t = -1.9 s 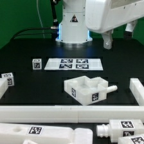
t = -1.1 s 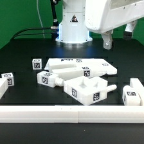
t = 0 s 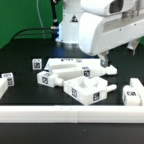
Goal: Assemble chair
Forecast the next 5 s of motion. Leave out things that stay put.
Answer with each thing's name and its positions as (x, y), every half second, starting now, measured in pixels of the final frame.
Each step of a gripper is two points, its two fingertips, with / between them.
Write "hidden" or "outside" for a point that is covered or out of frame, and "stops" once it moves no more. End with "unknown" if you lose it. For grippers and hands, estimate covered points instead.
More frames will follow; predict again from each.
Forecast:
white chair leg with threaded tip: (131, 96) (131, 96) (131, 96) (131, 96) (131, 96) (130, 97) (121, 97) (119, 97) (119, 97) (112, 87) (104, 73)
gripper: (108, 65)/(127, 56) (108, 66)/(127, 57) (112, 77)/(136, 69) (109, 92)/(131, 84) (109, 100)/(132, 92) (101, 102)/(123, 93) (89, 103)/(111, 94) (105, 97)/(127, 88) (109, 104)/(130, 95) (119, 95)/(128, 91) (94, 63)/(104, 59)

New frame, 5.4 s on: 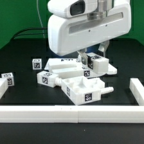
white chair leg with threaded tip: (97, 62) (65, 63) (46, 74) (38, 86) (36, 91) stops
gripper: (89, 63)/(98, 59) (49, 62)/(59, 59) (40, 72)/(51, 69) (29, 88)/(39, 85) (25, 89)/(44, 83) (35, 73)/(61, 68) (43, 72)/(68, 71) (51, 71)/(73, 73) (72, 73)/(86, 80) (75, 76)/(88, 83) (76, 79)/(88, 85)

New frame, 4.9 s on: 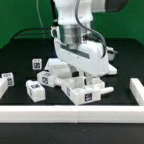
white chair seat with pegs: (83, 90) (89, 91) (99, 93) (101, 93) (108, 94) (116, 96) (121, 97) (121, 98) stops
gripper: (76, 79)/(88, 85) (81, 81)/(83, 82) (84, 85)/(85, 85) (86, 86)/(87, 86) (87, 88)/(88, 88) (94, 92)/(95, 92) (98, 97)/(100, 97) (99, 98)/(100, 98) (78, 81)/(104, 80) (58, 81)/(85, 80) (38, 76)/(65, 73)

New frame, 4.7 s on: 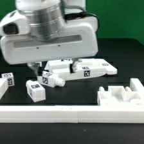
gripper: (42, 76)/(70, 73) (40, 77)/(66, 73) (27, 86)/(54, 80) (25, 86)/(52, 80) (35, 79)/(60, 73) (26, 81)/(50, 75) (27, 83)/(51, 76) (21, 87)/(46, 81) (21, 88)/(46, 83) (22, 87)/(47, 84) (30, 86)/(40, 85)

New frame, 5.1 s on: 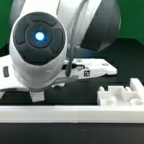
white chair leg with threaded tip: (37, 91) (48, 71) (48, 67) (74, 66) (96, 67) (108, 69) (121, 71) (134, 73) (137, 77) (138, 81) (139, 84)
gripper: (30, 86)/(40, 85) (38, 71)/(49, 70) (37, 61)/(50, 60) (75, 64)/(88, 63) (80, 65)/(92, 65) (100, 64)/(112, 64) (109, 68)/(122, 68) (128, 72)/(140, 71) (133, 79)/outside (132, 82)/(143, 81) (130, 86)/(142, 85)

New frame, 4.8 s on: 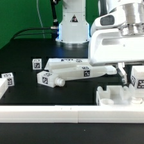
white chair leg with threaded tip: (139, 84) (139, 85) (138, 86) (137, 87) (138, 87) (138, 87) (137, 87) (137, 87) (137, 87) (137, 87) (138, 88)
gripper: (131, 83)/(143, 82) (131, 86)/(142, 85) (124, 85)/outside (124, 83)/outside (130, 82)/outside (135, 81)/outside (139, 81)/outside (126, 80)/outside (124, 83)/outside (129, 82)/outside (133, 81)/outside

